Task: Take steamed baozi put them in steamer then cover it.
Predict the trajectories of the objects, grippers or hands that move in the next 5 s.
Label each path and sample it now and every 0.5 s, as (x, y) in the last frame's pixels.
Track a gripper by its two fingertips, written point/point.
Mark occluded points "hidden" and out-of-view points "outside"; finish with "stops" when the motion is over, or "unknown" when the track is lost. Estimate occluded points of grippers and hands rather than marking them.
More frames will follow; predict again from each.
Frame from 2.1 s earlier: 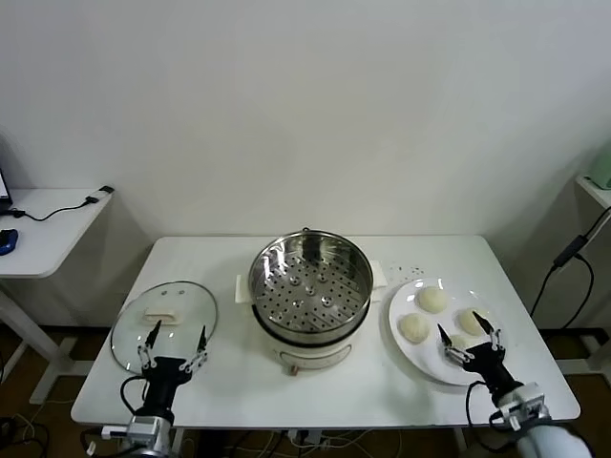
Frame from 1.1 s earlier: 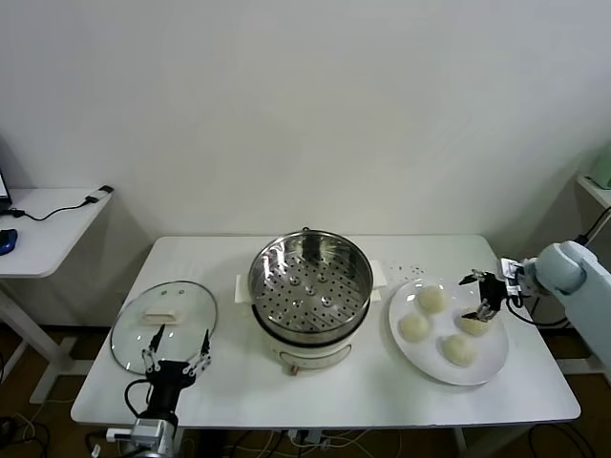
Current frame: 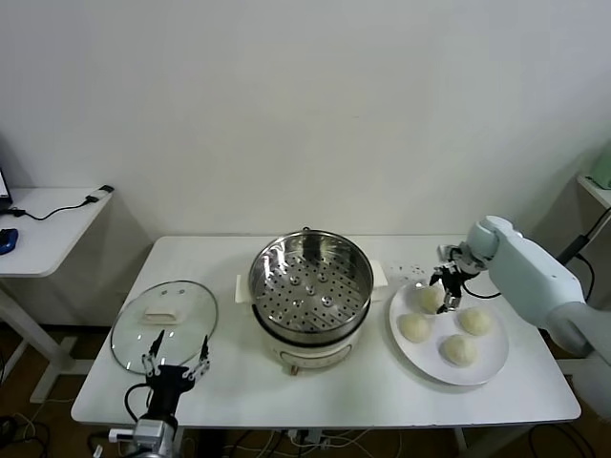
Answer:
white baozi: (432, 300) (430, 298) (436, 278) (403, 218) (367, 236) (330, 254) (316, 262) stops
robot's right gripper: (432, 289)/(438, 316) (431, 290)/(437, 312) (426, 254)/(439, 276) (374, 206)/(399, 221) (315, 226)/(344, 230) (303, 260)/(331, 262) (300, 263)/(334, 264) (319, 239)/(354, 247) (382, 222)/(400, 253) (419, 275)/(428, 307) (420, 308)/(427, 339)

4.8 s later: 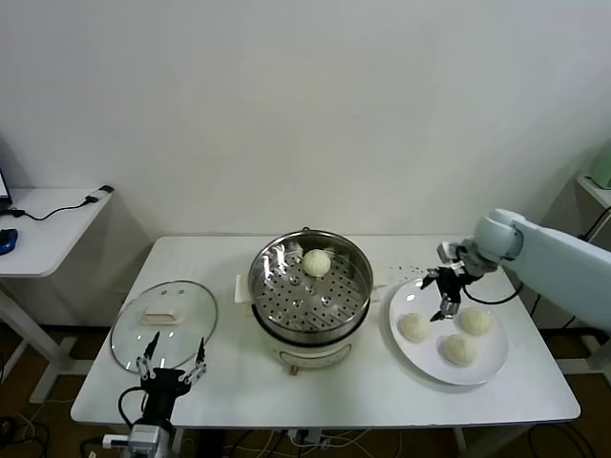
white baozi: (413, 327) (413, 327) (414, 327) (402, 302) (380, 261) (359, 219) (333, 243) (307, 267) (287, 286) stops
robot's left gripper: (158, 331)/(201, 336) (157, 336)/(200, 341) (157, 337)/(200, 342) (160, 336)/(203, 341) (169, 334)/(211, 339) (172, 336)/(214, 343) (171, 331)/(213, 338) stops
robot's right gripper: (423, 300)/(432, 332) (414, 313)/(421, 344) (412, 318)/(419, 345) (420, 304)/(424, 330) (413, 235)/(417, 261) (342, 216)/(345, 243) (295, 254)/(298, 281) (289, 276)/(292, 303) (291, 273)/(295, 304) (338, 244)/(344, 277) (410, 275)/(418, 310)

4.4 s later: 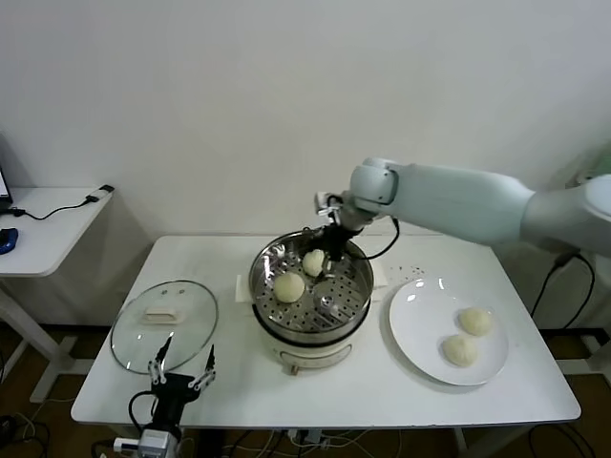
white baozi: (459, 350) (459, 350) (459, 350) (459, 350) (459, 350) (456, 343) (419, 322) (373, 297) (327, 272) (315, 308) (315, 312)
robot's left gripper: (170, 336)/(211, 343) (168, 333)/(210, 340) (167, 333)/(209, 340) (168, 337)/(209, 344) (166, 339)/(208, 345) (165, 343)/(207, 349) (162, 343)/(205, 349) (164, 345)/(207, 350) (162, 343)/(204, 348) (159, 347)/(201, 352) (160, 348)/(202, 353)
robot's right gripper: (325, 249)/(330, 281) (397, 265)/(405, 300) (450, 315)/(459, 350) (464, 335)/(473, 370) (456, 336)/(464, 368) (453, 333)/(460, 360) (423, 271)/(442, 294) (357, 237)/(386, 250) (309, 281)/(340, 284) (301, 313)/(332, 313) (297, 316)/(335, 316)

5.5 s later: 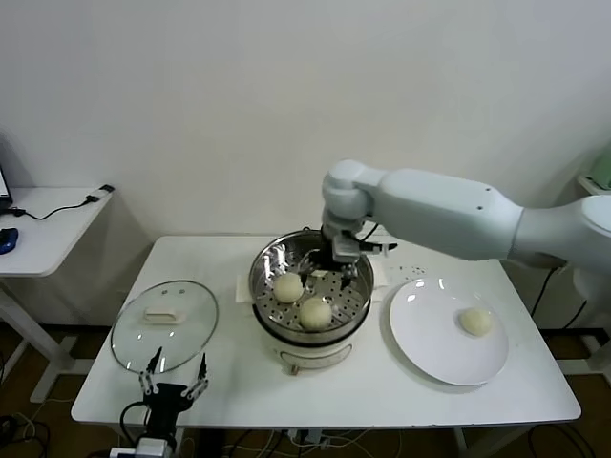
white baozi: (475, 321) (475, 321) (475, 321) (475, 320) (475, 319) (475, 318) (453, 285) (415, 244) (373, 254) (340, 264) (341, 274)
robot's left gripper: (160, 346)/(203, 351) (163, 338)/(205, 344) (163, 337)/(205, 343) (161, 340)/(204, 347) (160, 342)/(202, 348) (160, 343)/(202, 349) (165, 341)/(207, 348) (174, 338)/(215, 345) stops
robot's right gripper: (310, 280)/(348, 286) (391, 231)/(411, 263) (461, 272)/(469, 306) (489, 299)/(496, 332) (475, 307)/(482, 338) (472, 311)/(479, 338) (458, 282)/(464, 308) (406, 221)/(411, 247) (352, 227)/(358, 253) (340, 262)/(347, 288) (341, 278)/(348, 304)

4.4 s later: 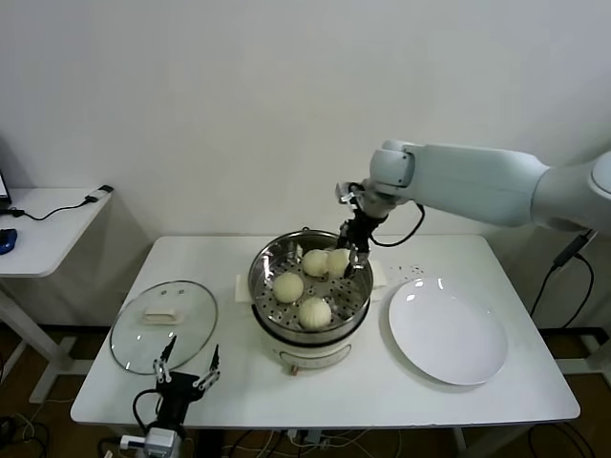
white baozi: (340, 262) (341, 272) (341, 281) (342, 289) stops
robot's left gripper: (175, 335)/(216, 343) (174, 336)/(215, 344) (174, 336)/(215, 344) (172, 332)/(213, 340) (165, 326)/(208, 333) (158, 319)/(201, 327) (153, 301)/(183, 322) (166, 297)/(173, 321) (162, 294)/(164, 317) (156, 283)/(160, 305) (159, 286)/(162, 298)
robot's right gripper: (340, 256)/(347, 282) (341, 276)/(348, 302) (340, 273)/(347, 303) (342, 240)/(347, 272) (352, 203)/(340, 236) (396, 196)/(369, 220) (444, 230)/(411, 243) (472, 272)/(438, 279) (478, 288)/(443, 294) (472, 297)/(438, 305) (470, 301)/(435, 311)

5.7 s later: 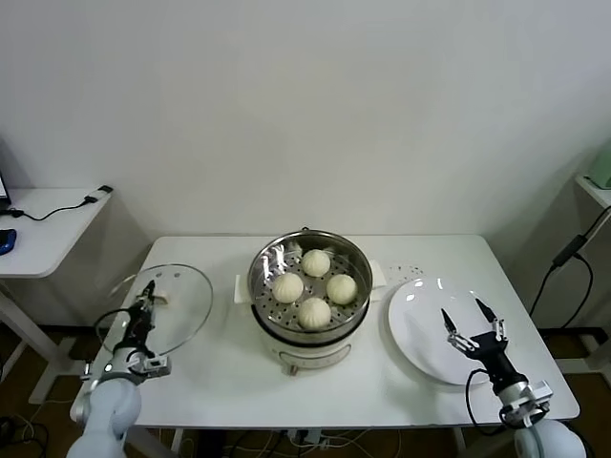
glass lid with white handle: (156, 311) (125, 286) (192, 277) (259, 268) (298, 271) (311, 277) stops
robot's left gripper: (152, 281)/(153, 283) (119, 251)/(120, 253) (167, 226)/(168, 228) (252, 226)/(252, 228) (299, 235)/(299, 238) (310, 238)/(311, 241) (308, 244)/(308, 246) (307, 244)/(307, 247) (305, 239)/(306, 258) (266, 241)/(279, 270) (182, 255)/(218, 276)
robot's right gripper: (473, 302)/(438, 312) (477, 299)/(442, 309) (476, 295)/(442, 304) (487, 298)/(452, 307) (491, 300)/(456, 308) (494, 301)/(459, 309) (495, 302)/(459, 310) (498, 302)/(463, 310) (499, 303)/(463, 311) (499, 304)/(463, 312) (494, 303)/(457, 310)

